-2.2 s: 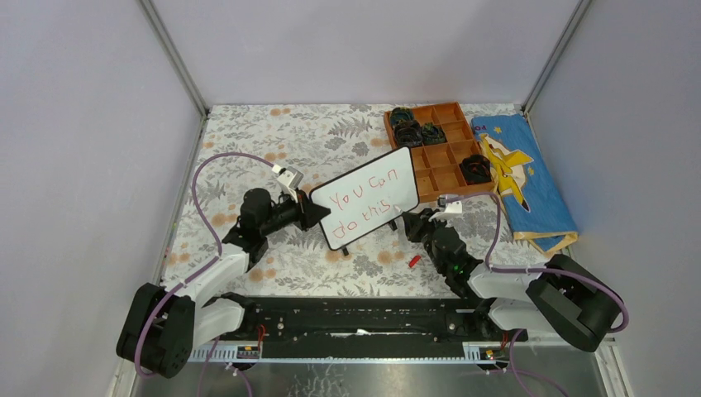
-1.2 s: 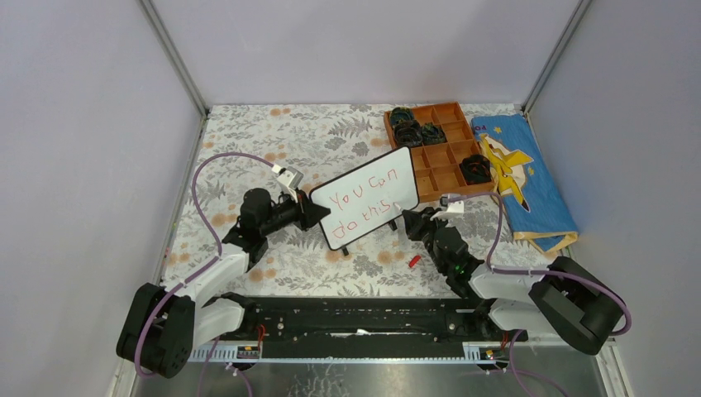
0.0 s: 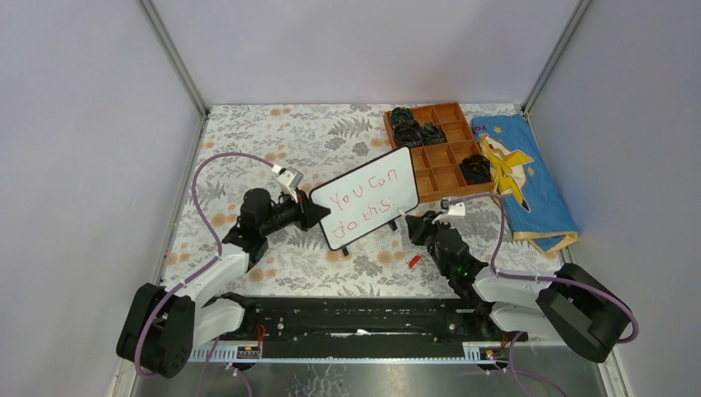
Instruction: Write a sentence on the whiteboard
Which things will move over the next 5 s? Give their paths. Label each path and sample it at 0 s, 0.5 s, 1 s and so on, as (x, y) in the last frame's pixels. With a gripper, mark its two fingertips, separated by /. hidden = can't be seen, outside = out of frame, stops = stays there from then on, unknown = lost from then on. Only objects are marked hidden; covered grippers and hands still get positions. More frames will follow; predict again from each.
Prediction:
white marker: (409, 218) (409, 215) (416, 219) (417, 220) (418, 221) (420, 221) (420, 221) (421, 221) (422, 221) (430, 217) (441, 215)
robot's left gripper: (327, 207)/(329, 208) (327, 207)/(329, 208) (317, 207)/(326, 211) (310, 206)/(326, 213) (306, 203)/(324, 211) (310, 205)/(320, 210) (313, 208)/(315, 209) (303, 204)/(320, 212) (281, 201)/(309, 207) (220, 198)/(249, 183) (215, 195)/(245, 181)
robot's right gripper: (408, 215)/(410, 215) (409, 212)/(410, 212) (416, 217)/(418, 217) (418, 220)/(420, 219) (418, 219)/(420, 218) (419, 218)/(421, 218) (419, 218)/(421, 218) (420, 218)/(421, 217) (421, 219)/(423, 218) (427, 213)/(429, 213) (440, 212)/(442, 212)

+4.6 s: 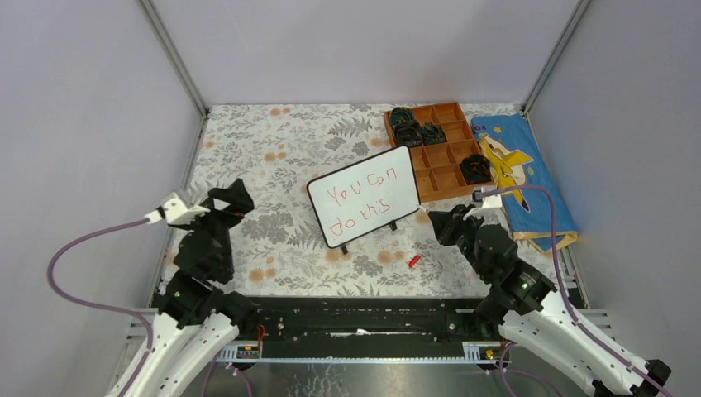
red marker cap: (414, 261) (414, 261) (414, 261) (414, 261) (414, 261) (414, 261) (414, 261) (414, 261) (414, 261) hidden (356, 169)
white marker: (433, 215) (444, 215) (454, 214) (471, 220) (484, 224) (489, 224) (495, 225) (495, 225) (496, 224) (491, 222) (449, 186)
robot's left gripper: (214, 196)/(241, 180) (218, 199)/(249, 189) (275, 185)/(306, 189) (370, 229)/(397, 253) (403, 249)/(423, 271) (408, 256)/(421, 267) (409, 253)/(419, 261) (409, 254)/(417, 261) (411, 258)/(413, 259) (411, 244)/(413, 246) (362, 169)/(364, 170)
robot's right gripper: (431, 212)/(433, 212) (442, 212)/(444, 212) (453, 211)/(455, 211) (471, 217)/(473, 217) (487, 221)/(489, 222) (495, 222)/(497, 222) (497, 221)/(499, 222) (497, 220)/(499, 221) (498, 221)/(500, 221) (493, 219)/(495, 220) (448, 183)/(450, 183)

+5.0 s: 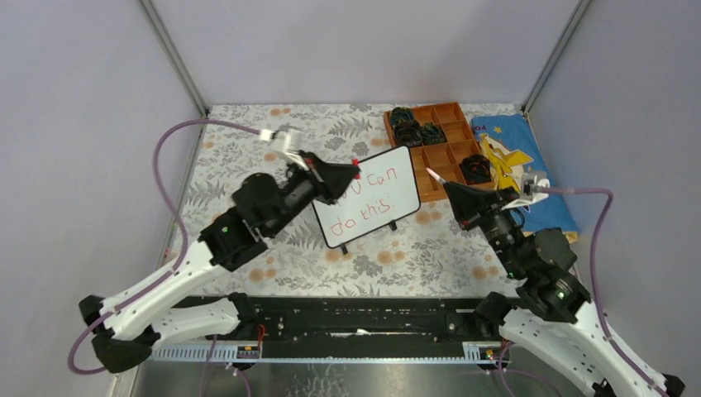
red marker cap: (356, 169) (321, 158) (294, 149) (291, 139) (290, 135) (295, 136) (301, 138) (305, 141) (308, 142) (310, 142) (318, 141)
white marker: (447, 184) (415, 171) (368, 174) (359, 175) (351, 173) (346, 172) (347, 170) (348, 168) stops
robot's left gripper: (358, 168)/(360, 168) (321, 156)/(321, 156) (294, 147)/(294, 147) (290, 135)/(290, 135) (291, 133)/(290, 133) (297, 134)/(296, 134) (302, 137)/(301, 137) (305, 139)/(304, 139) (309, 140)/(308, 140) (311, 140)/(309, 140) (318, 140)/(317, 140)
robot's right gripper: (446, 182)/(447, 181) (412, 168)/(413, 167) (368, 170)/(370, 168) (359, 173)/(360, 171) (349, 171)/(350, 168) (347, 170)/(348, 168) (349, 166)/(350, 164) stops

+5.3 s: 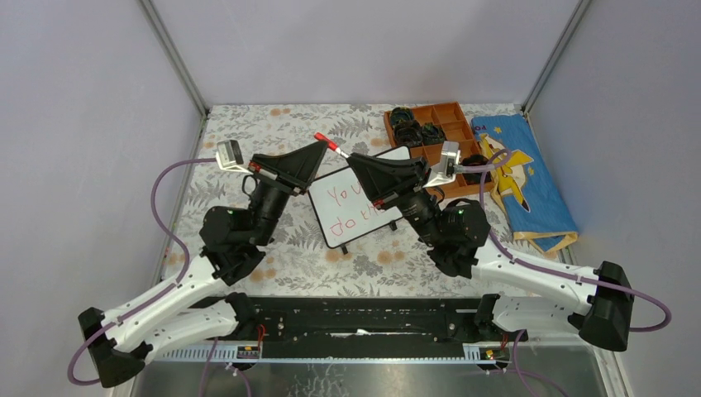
red marker cap: (326, 141) (330, 135) (343, 126) (344, 126) (339, 133) (336, 139) (333, 145) stops
white marker: (350, 159) (352, 155) (357, 151) (355, 152) (352, 157) (351, 163) (349, 168) (349, 171) (349, 174) (351, 172) (354, 169)
robot's left gripper: (327, 140)/(327, 140) (332, 135)/(332, 135) (353, 122)/(353, 122) (347, 128)/(347, 128) (351, 141)/(352, 141) (348, 146)/(354, 147) (335, 144)/(344, 144) (335, 144)/(340, 145) (335, 145)/(335, 145) (342, 143)/(342, 143) (347, 143)/(347, 143)
robot's right gripper: (350, 156)/(351, 154) (351, 152)/(352, 150) (359, 145)/(360, 143) (353, 150)/(354, 148) (350, 153)/(352, 152) (346, 157)/(347, 155) (346, 165)/(347, 163) (346, 172)/(347, 170) (345, 173)/(346, 171) (348, 171)/(349, 169) (350, 168)/(351, 166)

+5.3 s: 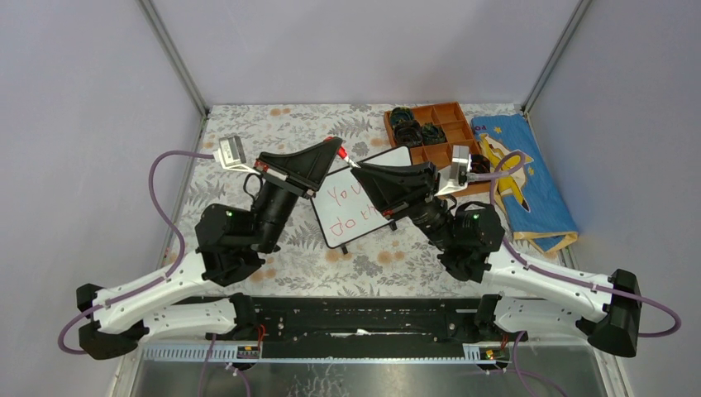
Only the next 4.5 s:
red marker cap: (337, 148) (331, 153) (323, 168) (330, 178) (341, 186) (391, 186) (420, 205) (442, 220) (435, 212) (403, 194)
white marker: (356, 167) (351, 172) (341, 187) (347, 195) (358, 202) (403, 205) (426, 221) (444, 232) (438, 226) (412, 212)
robot's left gripper: (347, 143)/(347, 143) (337, 148)/(337, 148) (328, 163)/(328, 163) (328, 174)/(329, 174) (317, 191)/(331, 183) (282, 197)/(303, 189) (265, 204)/(300, 204) (270, 208)/(305, 211) (276, 204)/(311, 210) (330, 203)/(360, 213)
robot's right gripper: (351, 165)/(352, 163) (346, 169)/(347, 167) (338, 186)/(339, 182) (341, 195)/(341, 194) (357, 201)/(357, 200) (401, 204)/(402, 204) (432, 230)/(433, 230) (444, 234)/(445, 234) (444, 233)/(445, 233) (407, 210)/(407, 210)

